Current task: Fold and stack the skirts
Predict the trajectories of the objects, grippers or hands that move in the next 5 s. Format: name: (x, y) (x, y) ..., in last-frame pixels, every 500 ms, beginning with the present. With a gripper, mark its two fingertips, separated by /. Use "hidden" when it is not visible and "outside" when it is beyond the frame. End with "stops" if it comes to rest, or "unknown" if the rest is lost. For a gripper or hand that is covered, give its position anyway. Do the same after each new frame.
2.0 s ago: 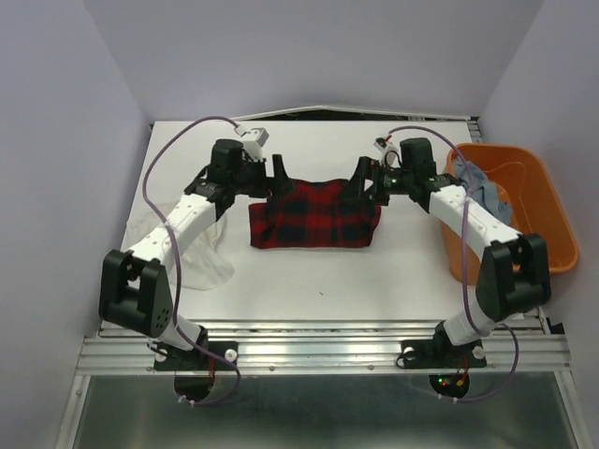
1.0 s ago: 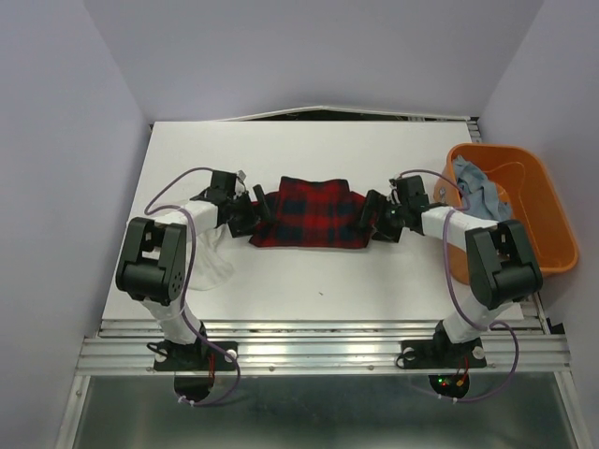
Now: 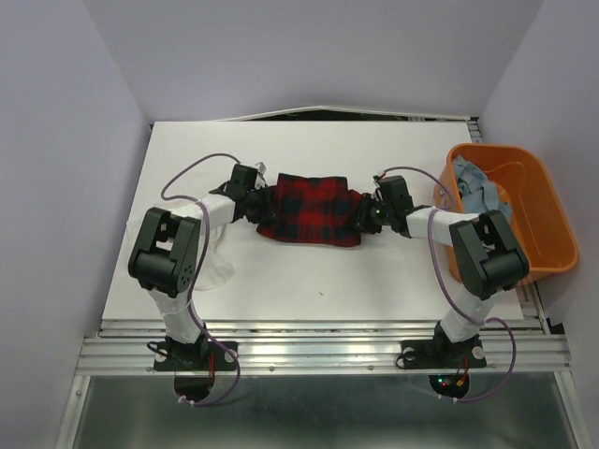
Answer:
red plaid skirt: (312, 211) (283, 191) (226, 195) (196, 219) (187, 229) (185, 231) stops
robot's left gripper: (275, 219)/(278, 218) (250, 188)/(253, 188) (186, 189)/(189, 189) (143, 218)/(146, 218) (142, 239)/(144, 239) (116, 238)/(149, 241) (101, 165)/(141, 173) (243, 138)/(269, 157) (280, 199)/(300, 218) stops
robot's right gripper: (344, 226)/(348, 227) (311, 207)/(316, 207) (253, 210)/(258, 209) (219, 229)/(223, 227) (218, 246)/(223, 244) (219, 242)/(243, 231) (290, 171)/(315, 160) (400, 151)/(433, 146) (450, 172)/(482, 170) (481, 179)/(509, 183) (471, 211)/(483, 214)

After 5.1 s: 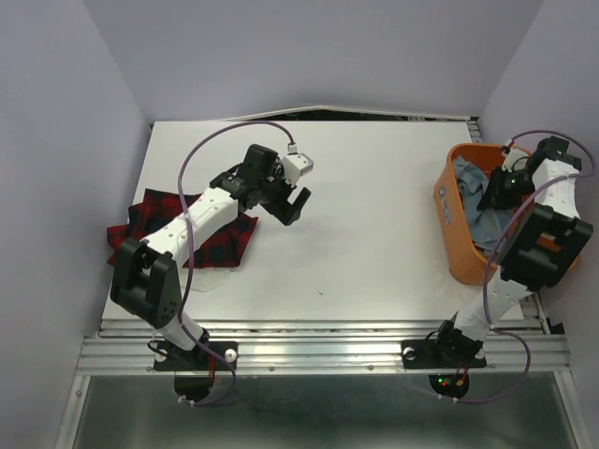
blue denim skirt: (485, 209) (502, 176) (522, 88) (371, 102) (314, 210) (321, 224) (321, 224) (320, 224) (319, 222) (318, 207) (328, 225)
robot's left gripper: (279, 197)/(299, 217) (279, 197)/(300, 216) (276, 187)/(298, 203) (244, 166)/(268, 174) (240, 171)/(262, 181) (251, 195)/(269, 202) (243, 181)/(264, 184) (237, 180)/(258, 181) (237, 178)/(258, 180) (237, 175)/(258, 178) (252, 157)/(266, 166)
robot's right gripper: (480, 207)/(482, 208) (535, 133)/(535, 133) (585, 4)/(585, 4) (378, 37)/(378, 37) (356, 216)/(356, 216) (362, 238)/(379, 223) (306, 180)/(322, 167) (287, 205)/(297, 196) (294, 184)/(294, 184) (319, 138)/(319, 138) (348, 171)/(348, 171)

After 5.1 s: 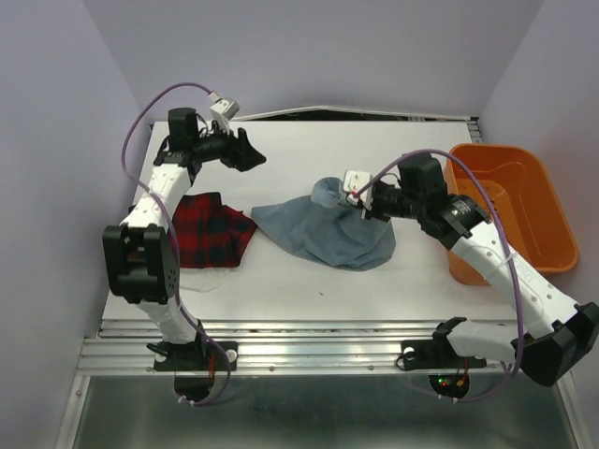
blue denim skirt: (330, 230) (324, 232) (324, 234) (324, 235) (321, 216) (336, 192) (342, 175) (336, 129) (334, 118) (340, 180) (348, 213)
robot's left gripper: (252, 149)/(266, 157) (285, 162)/(299, 173) (309, 178)/(318, 192) (314, 190)/(320, 200) (306, 171)/(306, 171) (263, 93)/(263, 93) (255, 108)/(255, 108) (276, 88)/(276, 88) (255, 34)/(255, 34) (273, 243)/(273, 243) (270, 224)/(274, 241)
robot's right gripper: (352, 201)/(352, 201) (355, 263)/(355, 263) (359, 267)/(359, 267) (363, 268)/(363, 268) (375, 238)/(375, 238) (399, 163)/(399, 163) (395, 150)/(395, 150) (407, 77)/(407, 77) (405, 70)/(405, 70) (387, 227)/(387, 227) (390, 259)/(395, 226)

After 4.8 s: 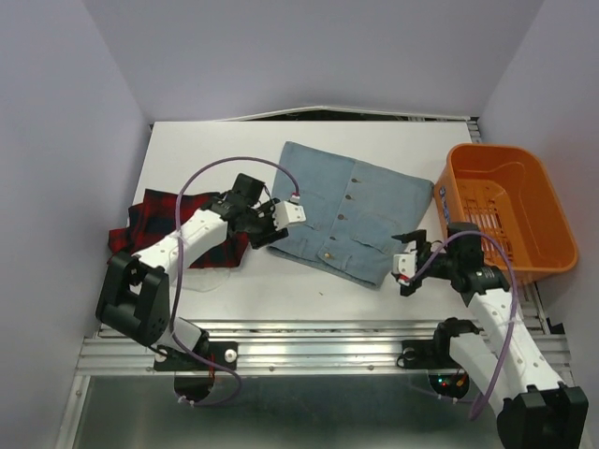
blue denim skirt: (348, 213) (348, 213) (343, 214) (331, 215) (326, 216) (328, 216) (343, 215) stops
robot's left gripper: (269, 226)/(273, 242) (284, 204)/(291, 214) (288, 214)/(293, 218) (289, 176)/(297, 181) (282, 178)/(293, 186) (288, 219)/(296, 227) (306, 206)/(315, 214) (276, 205)/(285, 217) (257, 222)/(265, 234) (265, 244)/(265, 261) (270, 242)/(267, 254)
robot's right gripper: (390, 271)/(391, 237) (383, 208)/(397, 185) (384, 227)/(394, 218) (349, 260)/(355, 252) (362, 233)/(370, 224) (370, 245)/(377, 236) (382, 249)/(389, 238) (386, 281)/(389, 271) (392, 304)/(395, 291) (392, 297)/(392, 296) (381, 292)/(385, 276)

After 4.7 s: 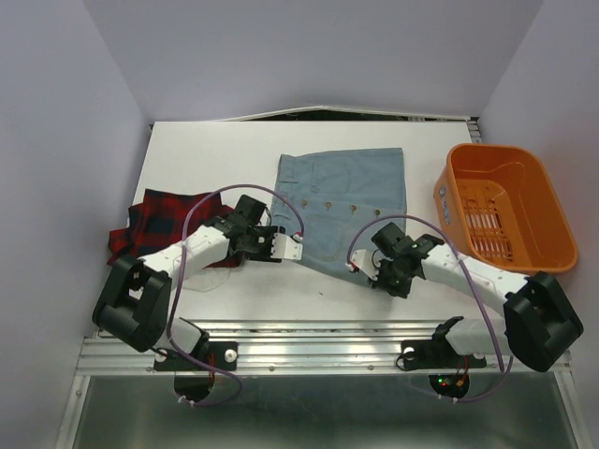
blue denim skirt: (343, 215) (344, 216) (344, 216) (344, 216) (342, 214) (342, 218) (347, 233) (350, 231) (350, 227) (348, 225) (345, 224)
robot's left gripper: (270, 240)/(268, 254) (270, 241)/(267, 254) (270, 240)/(267, 253) (273, 244)/(271, 253) (272, 246)/(272, 246) (272, 242)/(272, 242) (271, 239)/(271, 239) (283, 211)/(283, 211) (285, 197)/(287, 201) (273, 173)/(282, 185) (293, 226)/(298, 234)
robot's right gripper: (391, 295)/(391, 295) (383, 296)/(387, 278) (391, 285)/(391, 285) (390, 285)/(390, 285) (390, 267)/(390, 266) (410, 252)/(410, 252) (422, 232)/(422, 231) (427, 198)/(428, 198) (400, 211)/(405, 197) (397, 182)/(409, 164) (381, 187)/(387, 178)

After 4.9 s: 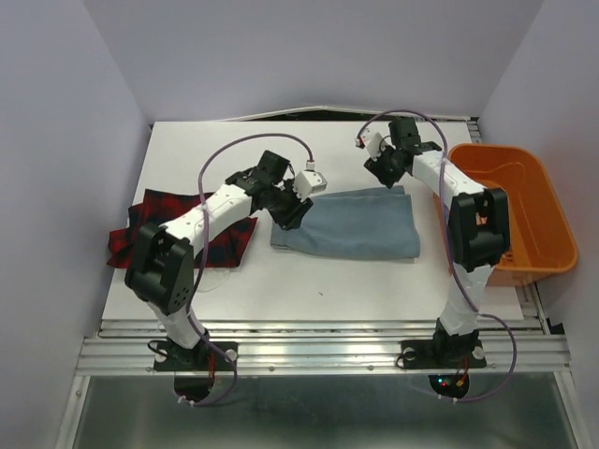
blue denim skirt: (348, 225) (334, 220) (320, 214) (309, 210) (315, 212) (323, 218) stops
robot's left gripper: (293, 217)/(299, 226) (289, 205)/(294, 209) (276, 160)/(287, 168) (302, 198)/(313, 208) (302, 212)/(310, 220) (309, 189)/(317, 199) (338, 241)/(346, 250) (346, 265)/(354, 274) (346, 272)/(346, 272) (357, 265)/(357, 265) (357, 273)/(358, 274)
robot's right gripper: (382, 182)/(390, 172) (391, 201)/(391, 201) (356, 244)/(356, 243) (361, 216)/(364, 214) (362, 234)/(362, 234) (352, 255)/(352, 255) (359, 261)/(363, 261) (359, 269)/(362, 270) stops

